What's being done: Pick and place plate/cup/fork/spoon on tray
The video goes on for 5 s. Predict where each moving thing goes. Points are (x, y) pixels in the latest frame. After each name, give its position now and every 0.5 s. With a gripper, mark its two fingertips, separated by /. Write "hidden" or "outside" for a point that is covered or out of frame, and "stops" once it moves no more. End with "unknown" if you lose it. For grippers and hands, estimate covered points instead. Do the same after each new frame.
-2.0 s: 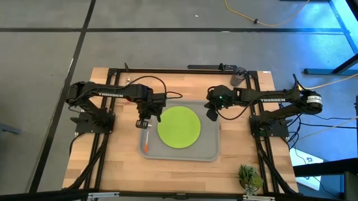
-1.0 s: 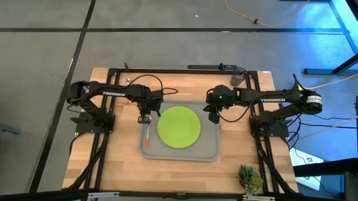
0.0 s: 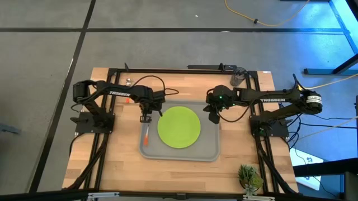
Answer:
robot's left gripper: (149, 112)/(149, 112) (151, 111)/(151, 111) (144, 112)/(144, 112) (145, 98)/(145, 98) (132, 89)/(132, 89) (126, 85)/(128, 86) (129, 85)/(132, 86) (128, 90)/(130, 90) (128, 88)/(130, 88) (128, 88)/(130, 88) (130, 90)/(132, 91)

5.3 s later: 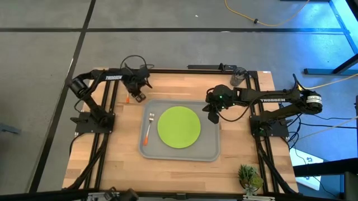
robot's left gripper: (135, 93)/(136, 95) (134, 93)/(136, 94) (132, 91)/(134, 92) (131, 82)/(133, 82) (126, 86)/(129, 86) (128, 87)/(130, 88) (130, 86)/(132, 87) (131, 82)/(133, 83) (129, 74)/(130, 75) (128, 84)/(130, 85) (134, 89)/(135, 91)

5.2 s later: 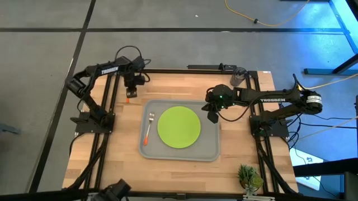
robot's left gripper: (134, 92)/(134, 94) (128, 99)/(129, 100) (125, 98)/(128, 98) (128, 98)/(130, 99) (129, 98)/(129, 99) (123, 97)/(125, 97) (127, 92)/(129, 93) stops

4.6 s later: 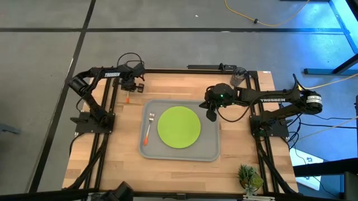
spoon with orange handle: (128, 90) (128, 90) (128, 90) (129, 90) hidden hidden hidden (154, 130) (154, 131) (153, 133) (152, 134)
robot's left gripper: (128, 90)/(129, 90) (129, 91)/(129, 91) (130, 90)/(130, 90) (130, 91)/(130, 91) (135, 90)/(135, 90) (138, 100)/(138, 100) (145, 116)/(145, 116) (154, 125)/(154, 125) (154, 127)/(154, 127) (152, 130)/(152, 130) (152, 132)/(152, 132)

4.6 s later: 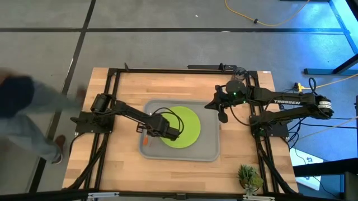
robot's left gripper: (152, 131)/(152, 131) (152, 132)/(152, 132) (151, 127)/(151, 127) (157, 113)/(157, 113) (156, 100)/(156, 100) (155, 95)/(155, 95) (153, 89)/(153, 89) (153, 88)/(153, 88) (153, 88)/(153, 88) (151, 85)/(151, 85) (151, 87)/(151, 87)
robot's right gripper: (205, 108)/(205, 107) (205, 108)/(205, 107) (205, 108)/(205, 107) (214, 102)/(214, 102) (234, 87)/(235, 86) (233, 83)/(237, 81) (232, 78)/(235, 76) (233, 78)/(235, 77) (233, 76)/(233, 75) (217, 96)/(217, 96) (212, 113)/(212, 112)

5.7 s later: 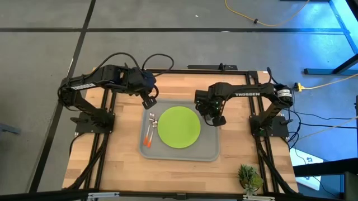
robot's left gripper: (152, 89)/(152, 89) (152, 89)/(152, 89) (149, 98)/(149, 98) (156, 129)/(156, 129) (152, 131)/(152, 131) (151, 136)/(151, 136) (147, 145)/(147, 145) (146, 151)/(146, 151) (148, 150)/(148, 150) (149, 150)/(149, 150) (151, 147)/(151, 147)
robot's right gripper: (212, 117)/(211, 115) (212, 113)/(211, 110) (210, 107)/(209, 105) (209, 101)/(208, 98) (209, 100)/(208, 98) (207, 100)/(207, 97) stops

